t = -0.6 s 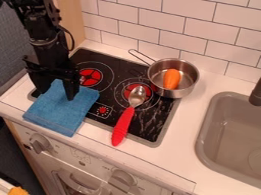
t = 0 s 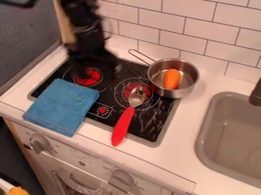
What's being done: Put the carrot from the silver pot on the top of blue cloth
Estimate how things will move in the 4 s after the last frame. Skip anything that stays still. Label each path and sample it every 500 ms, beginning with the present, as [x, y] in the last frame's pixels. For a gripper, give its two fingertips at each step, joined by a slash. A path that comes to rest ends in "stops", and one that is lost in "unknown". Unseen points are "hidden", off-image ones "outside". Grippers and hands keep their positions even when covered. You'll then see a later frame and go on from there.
orange carrot: [172, 79] [171, 79] [170, 79] [169, 79] [170, 80] [126, 53] [65, 89] [59, 101] [58, 104]
black robot gripper: [79, 77]/[108, 82] [107, 77]/[135, 83] [135, 76]/[161, 84] [158, 77]/[182, 85] [162, 80]/[179, 88] [117, 53]/[136, 58] [55, 88]/[75, 95] [48, 97]/[71, 104] [45, 99]/[71, 107]

